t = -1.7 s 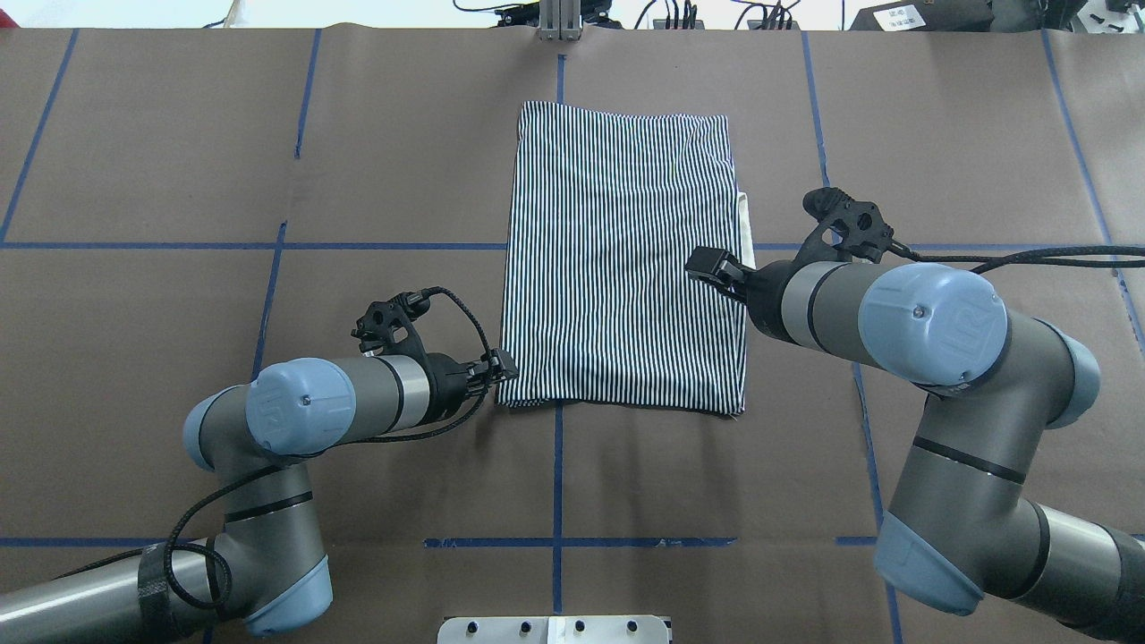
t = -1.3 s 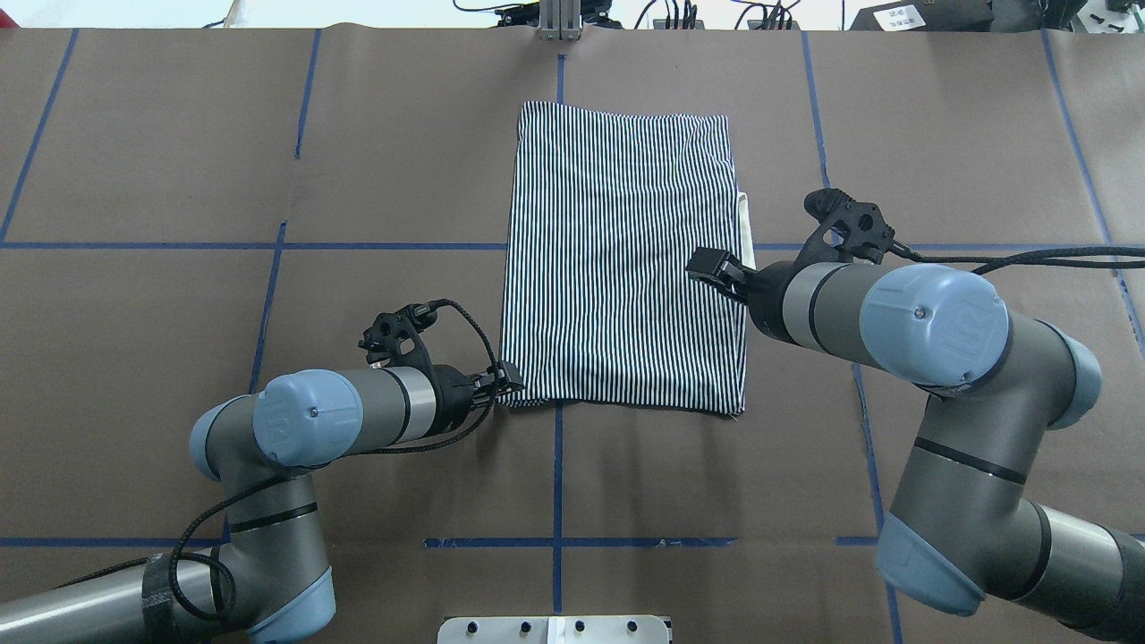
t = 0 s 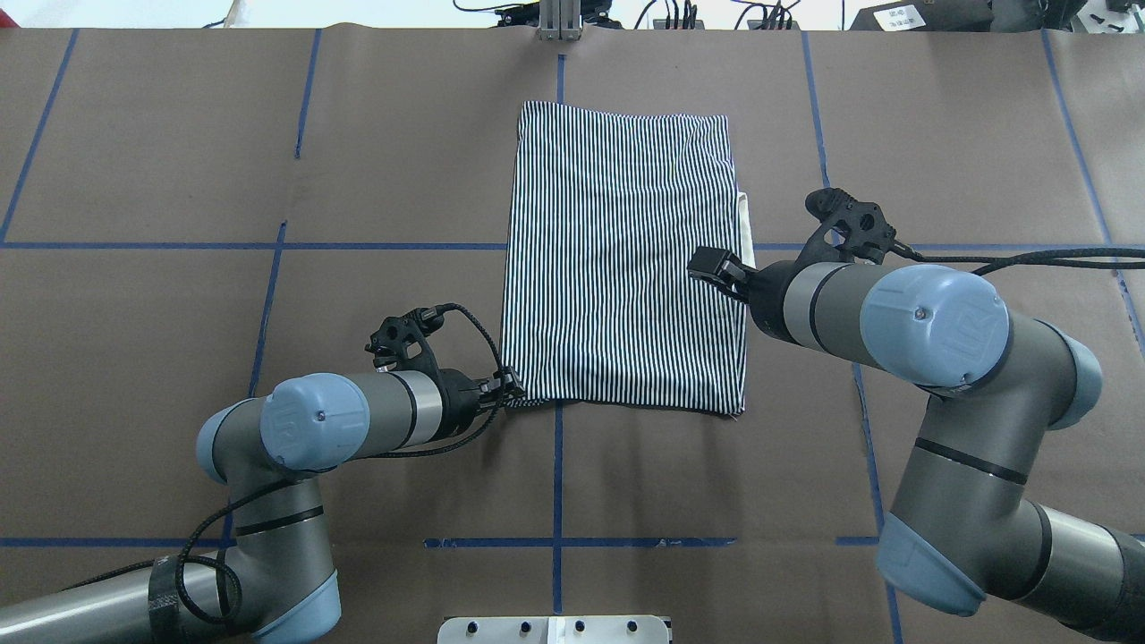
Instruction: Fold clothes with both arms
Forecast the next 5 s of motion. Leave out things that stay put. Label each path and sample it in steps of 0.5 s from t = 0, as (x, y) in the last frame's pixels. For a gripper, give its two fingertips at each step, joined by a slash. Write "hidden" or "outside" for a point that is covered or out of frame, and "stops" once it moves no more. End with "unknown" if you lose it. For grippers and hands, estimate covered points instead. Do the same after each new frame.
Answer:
robot's left gripper: (504, 397)/(524, 388) (514, 393)/(514, 392) (514, 391)/(515, 391) (515, 377)/(516, 376) (516, 366)/(517, 366) stops
robot's right gripper: (699, 270)/(757, 308) (698, 271)/(757, 308) (696, 288)/(746, 326) (696, 325)/(742, 357) (698, 336)/(741, 365) (691, 352)/(734, 380) (688, 369)/(729, 395) (678, 371)/(718, 396) (682, 375)/(718, 398) (694, 384)/(700, 388) (678, 376)/(680, 378)

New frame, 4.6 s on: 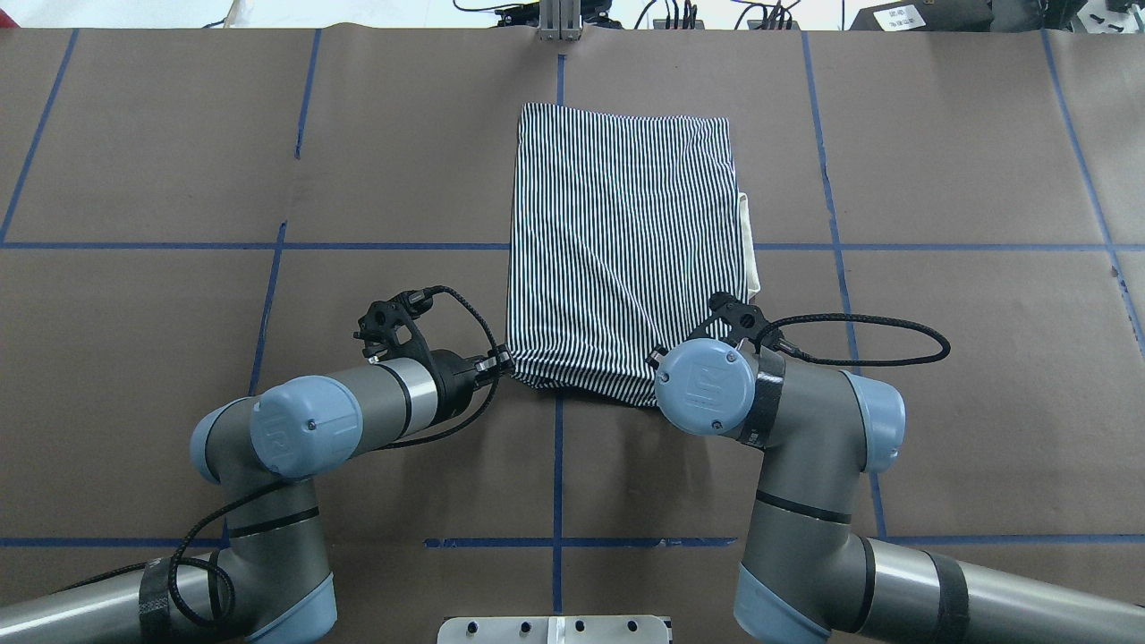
striped shirt: (624, 254) (621, 258) (617, 299) (606, 371) (615, 367) (612, 370) (615, 365) (617, 357) stops
robot's left gripper: (510, 362)/(512, 362) (516, 363)/(517, 362) (503, 374)/(504, 374) (460, 412)/(461, 411) (513, 356)/(515, 355) (531, 276)/(532, 276) (547, 264)/(548, 263) (546, 267)/(547, 266) (538, 262)/(540, 261) (525, 242)/(530, 240) (448, 209)/(498, 205)
robot's right gripper: (692, 384)/(694, 386) (674, 373)/(676, 375) (664, 377)/(667, 379) (674, 429)/(677, 431) (675, 428)/(678, 430) (678, 401)/(681, 403) (681, 345)/(683, 347) (688, 317)/(690, 319) (693, 312)/(695, 313) (685, 290)/(715, 307) (646, 271)/(710, 298)

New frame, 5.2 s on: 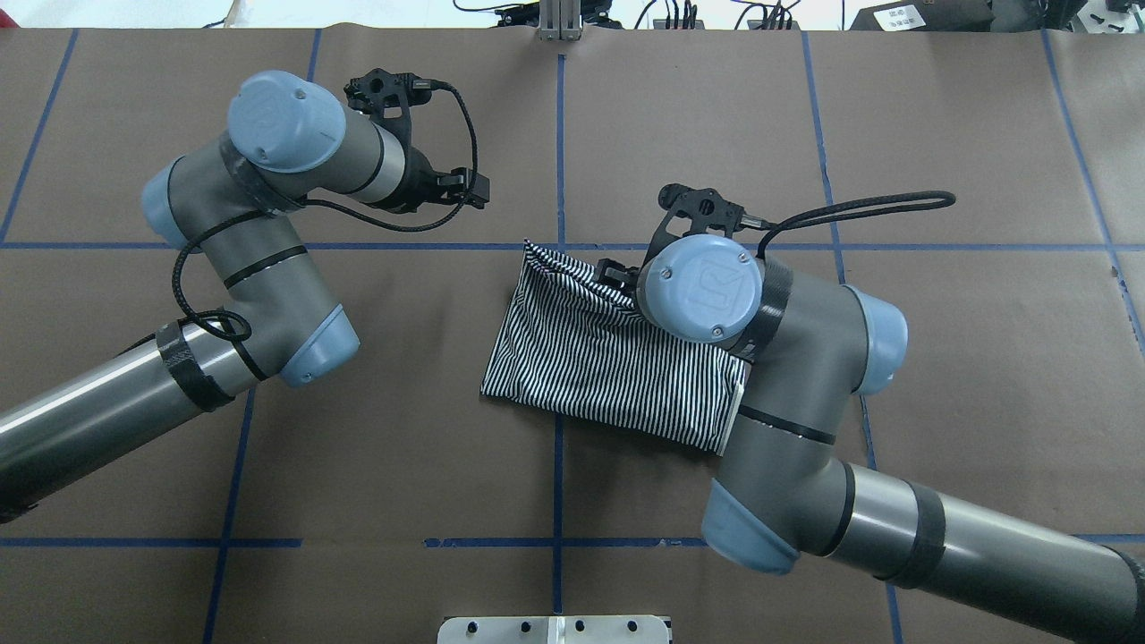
robot's left gripper: (420, 204)/(481, 202) (407, 204)/(467, 201) (405, 204)/(466, 201) (406, 204)/(467, 202) (407, 205)/(467, 203) (409, 205)/(470, 203) (355, 224)/(418, 227) (176, 220)/(245, 243) outside/(70, 239) outside outside
robot's right gripper: (622, 281)/(687, 304) (572, 311)/(637, 328) (573, 313)/(635, 330) (600, 269)/(660, 286) (630, 199)/(689, 213) (619, 182)/(680, 196) (709, 182)/(778, 184) (941, 215)/(1012, 200) outside outside outside

